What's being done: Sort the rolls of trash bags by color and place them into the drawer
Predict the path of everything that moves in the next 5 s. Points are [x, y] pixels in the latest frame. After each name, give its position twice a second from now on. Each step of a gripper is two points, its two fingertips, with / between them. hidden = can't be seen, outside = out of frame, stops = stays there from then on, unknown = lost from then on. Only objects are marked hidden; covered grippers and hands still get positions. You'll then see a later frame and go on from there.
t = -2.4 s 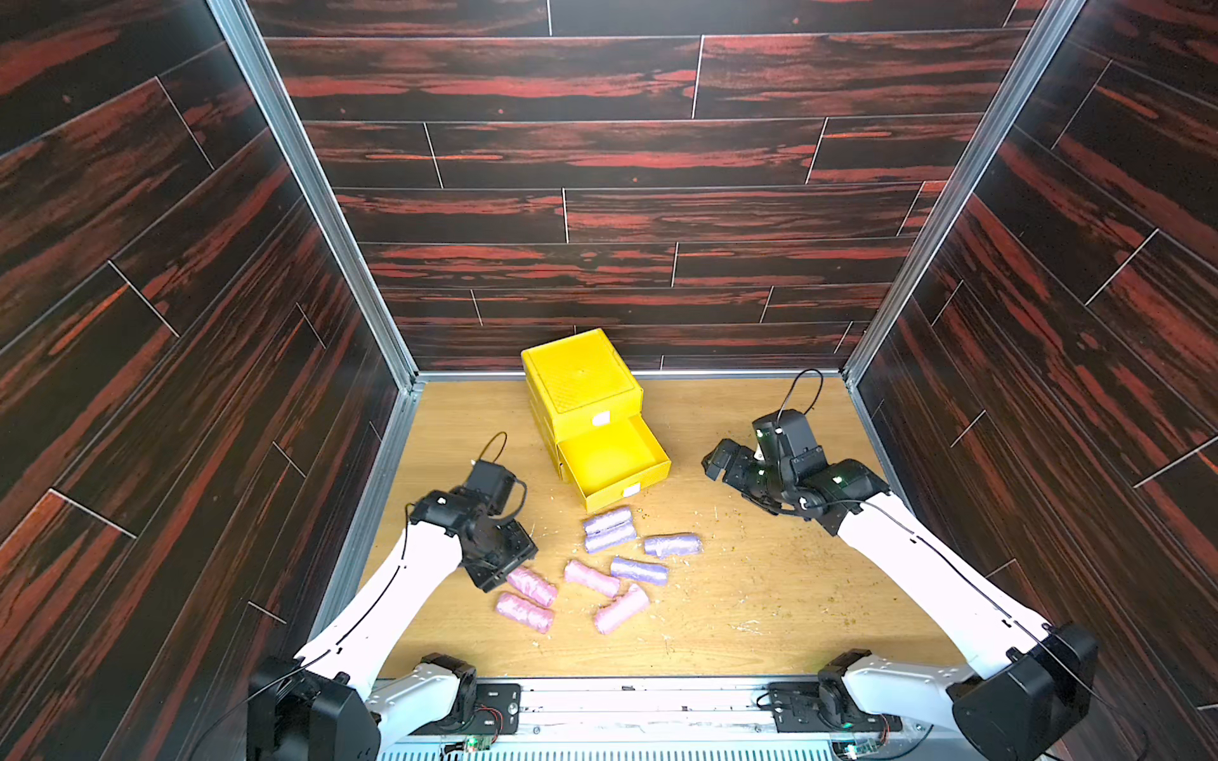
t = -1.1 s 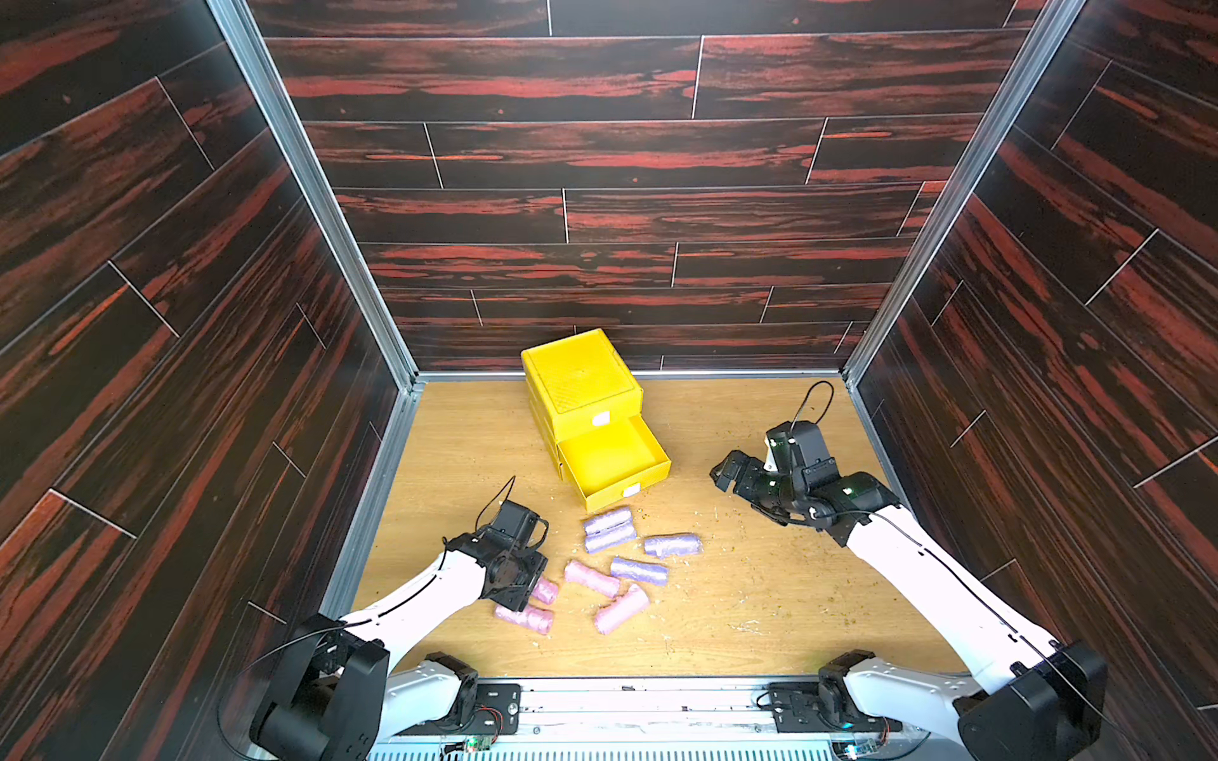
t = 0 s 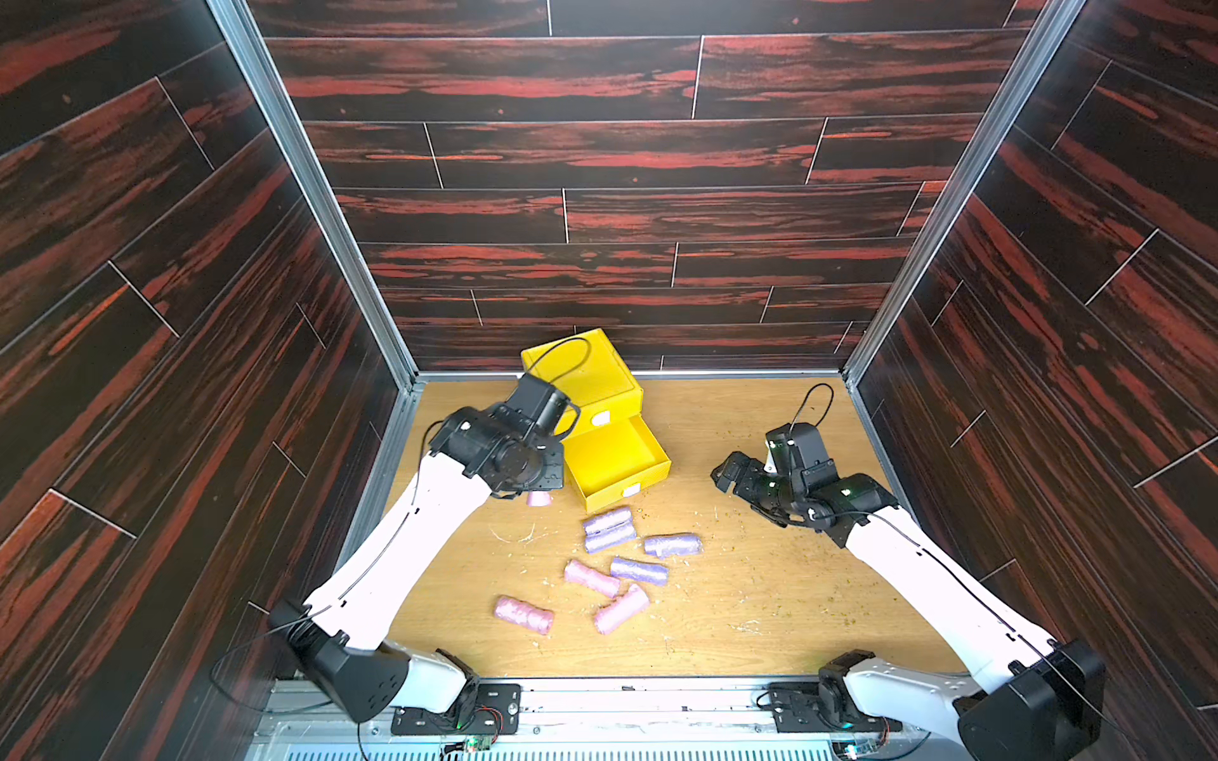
pink trash bag roll: [527, 491] hidden hidden hidden hidden hidden [607, 436] stops
robot's left gripper: [536, 473]/[545, 473] [586, 428]/[592, 434] [619, 435]/[622, 442] [607, 436]/[610, 445] [598, 431]/[602, 446] [606, 420]/[613, 439] [500, 416]/[542, 435] [443, 447]/[488, 445] stops
robot's right gripper: [714, 475]/[751, 499] [718, 477]/[756, 501] [722, 477]/[761, 501] [723, 477]/[761, 501] [722, 477]/[761, 501] [722, 476]/[760, 500] [704, 495]/[738, 519] [625, 614]/[658, 637] [612, 608]/[638, 635] [614, 602]/[638, 628] [616, 611]/[629, 625]

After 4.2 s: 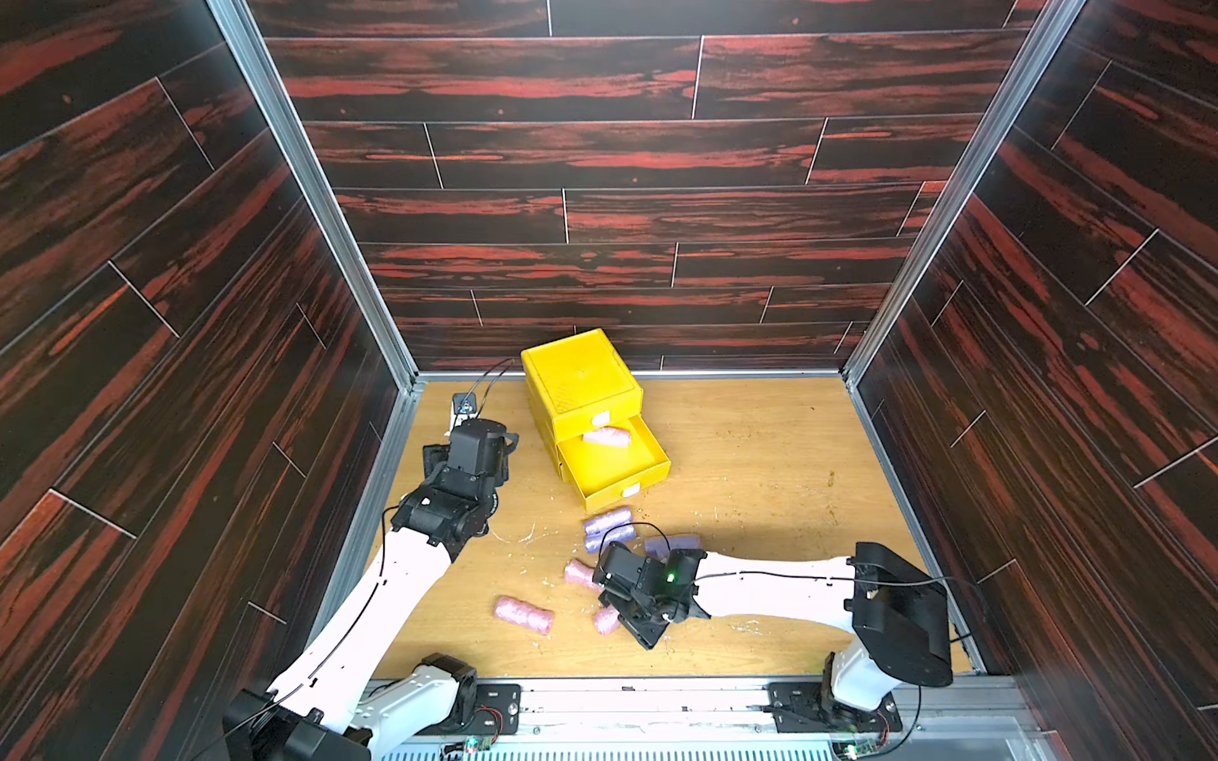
pink trash bag roll: [620, 607] [625, 606] [630, 605] [635, 533] [622, 469] [609, 457] [605, 455] stops
robot's right gripper: [610, 605]/[635, 632] [613, 606]/[636, 631] [620, 612]/[628, 620] [615, 520]/[624, 528] [613, 457]/[620, 465] [602, 451]/[609, 459] [594, 451]/[602, 462] [592, 448]/[602, 463] [591, 443]/[602, 460] [592, 433]/[603, 450] [603, 423]/[616, 439]

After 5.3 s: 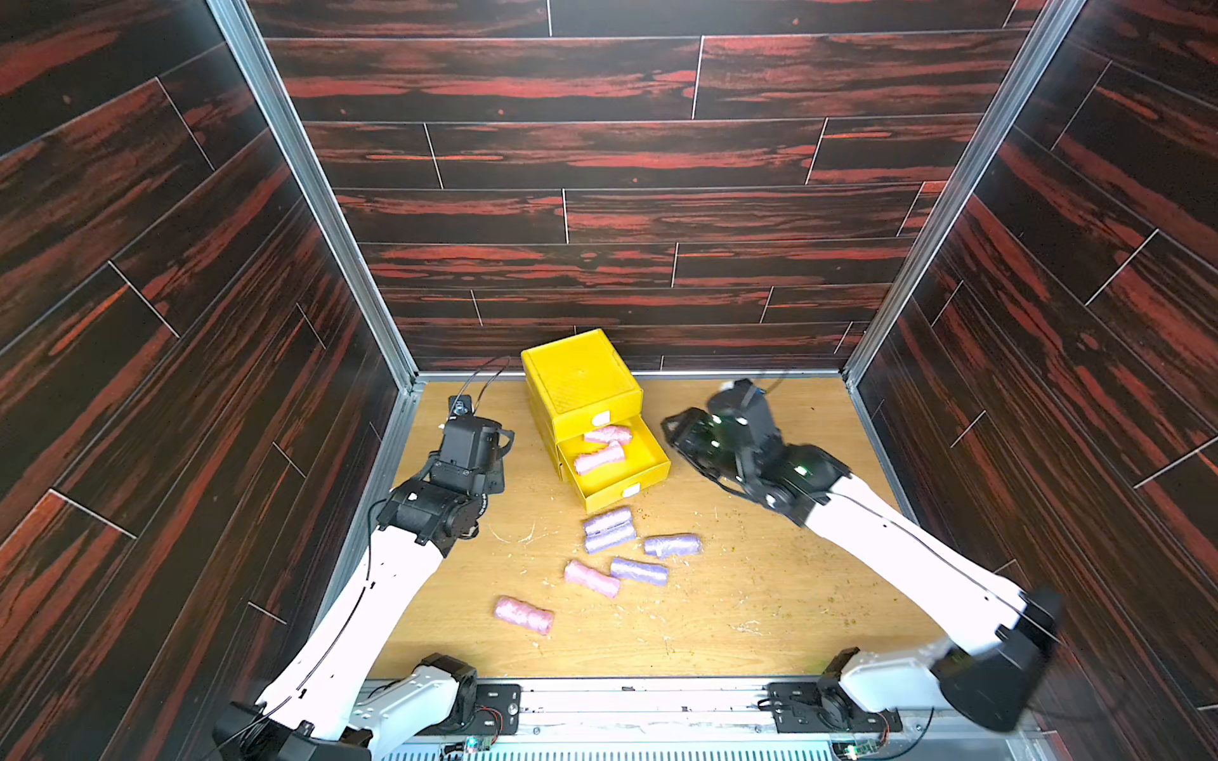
pink trash bag roll: [523, 613] [523, 613] [523, 613] [523, 614] [523, 616] [533, 540] [568, 469] [584, 453] hidden hidden hidden
robot's left gripper: [451, 459]/[487, 456] [492, 565]/[524, 552] [490, 639]/[509, 605] [515, 633]/[530, 599] [523, 634]/[532, 610] [529, 572]/[534, 564] [577, 440]/[586, 443] [574, 439]/[578, 446] [608, 460]/[612, 466] [609, 467]/[612, 473] [599, 465]/[602, 471]
robot's right gripper: [664, 423]/[679, 438] [735, 451]/[754, 465] [737, 461]/[755, 474] [734, 462]/[752, 474] [732, 465]/[749, 477] stops

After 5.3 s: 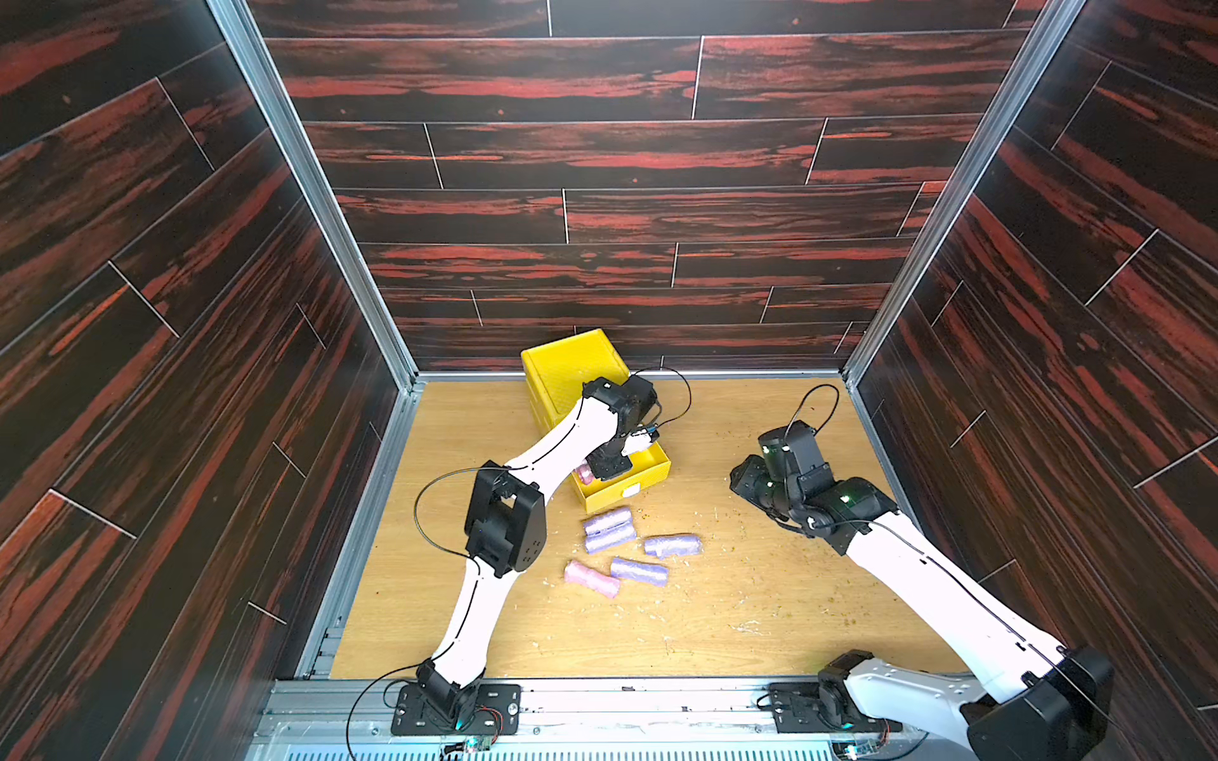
robot's left gripper: [595, 465]/[600, 475] [590, 455]/[599, 474] [590, 453]/[600, 472] [594, 436]/[606, 458] [561, 404]/[584, 428] [398, 428]/[454, 425] [395, 463]/[451, 454] stops
robot's right gripper: [734, 473]/[751, 485] [734, 473]/[751, 485] [733, 473]/[750, 485] [731, 474]/[748, 485] [725, 441]/[742, 446] [581, 550]/[600, 529] [580, 610]/[591, 584] [593, 606]/[603, 581] [586, 592]/[596, 568] [580, 581]/[591, 556] [583, 587]/[593, 566]

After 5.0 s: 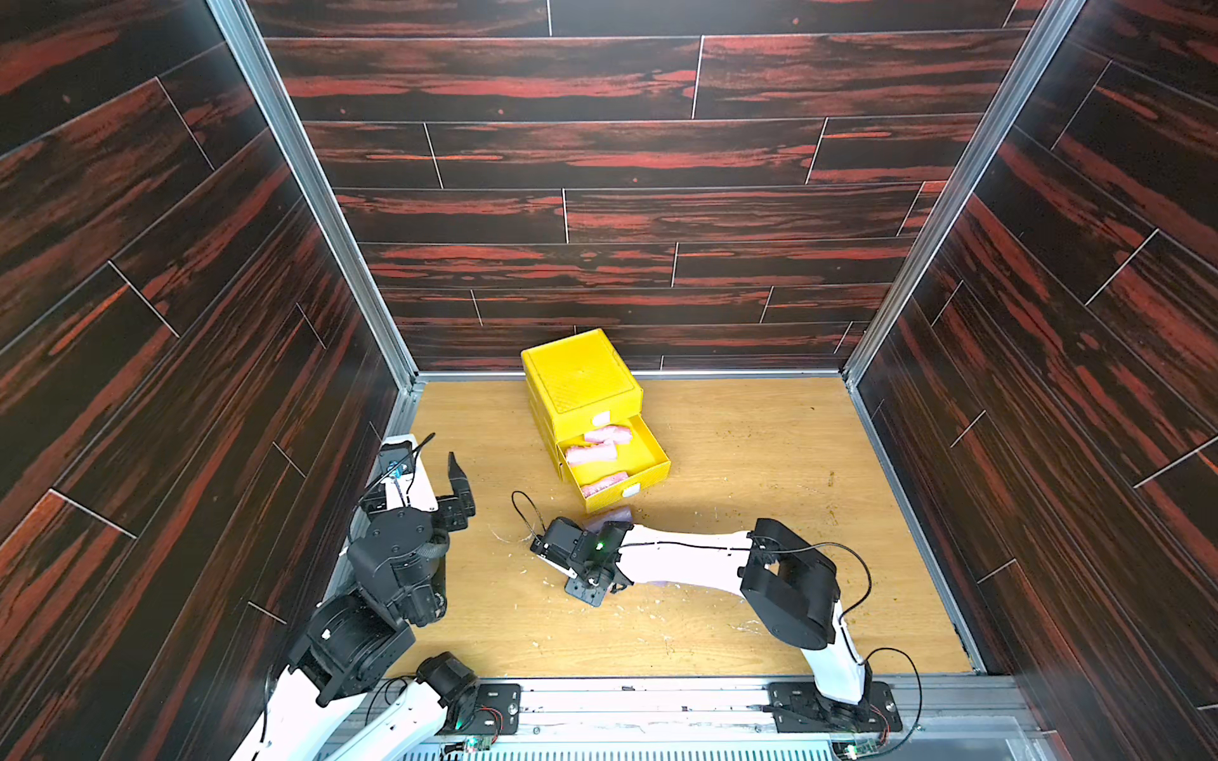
pink trash bag roll: hidden hidden hidden [611, 426] [629, 457] [613, 434] [613, 449] [612, 460] stops
robot's left gripper: [395, 465]/[451, 456] [396, 465]/[452, 456] [395, 465]/[452, 456] [401, 457]/[457, 448] [385, 458]/[443, 447] [374, 462]/[433, 450] stops
robot's right gripper: [583, 587]/[593, 566] [581, 587]/[588, 575] [573, 562]/[577, 555] [607, 432]/[614, 431] [624, 452]/[628, 457] [610, 425]/[613, 431] [607, 449]/[610, 454] [609, 457]/[612, 462] stops

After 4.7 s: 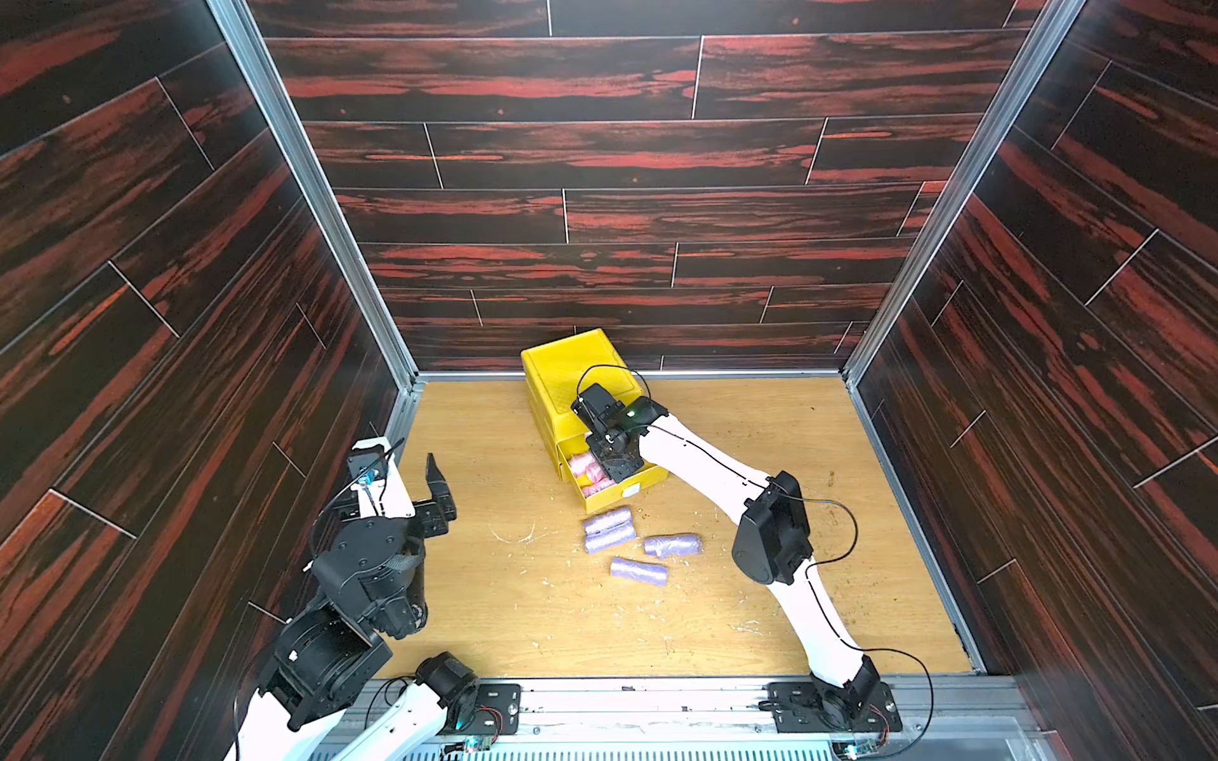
robot's left gripper: [371, 468]/[431, 457] [371, 468]/[431, 457] [387, 453]/[446, 444] [460, 343]/[516, 330] [499, 358]/[535, 335] [513, 366]/[542, 344] [525, 364]/[548, 347] [530, 359]/[550, 344] [535, 366]/[554, 352] stops
robot's right gripper: [606, 458]/[613, 467] [604, 450]/[612, 461] [626, 436]/[635, 445] [680, 459]/[693, 466] [683, 503]/[697, 507] [670, 516]/[684, 519] [660, 524]/[673, 526] [659, 533]/[672, 540] [637, 520]/[647, 531] [625, 502]/[632, 514] [620, 485]/[626, 497]

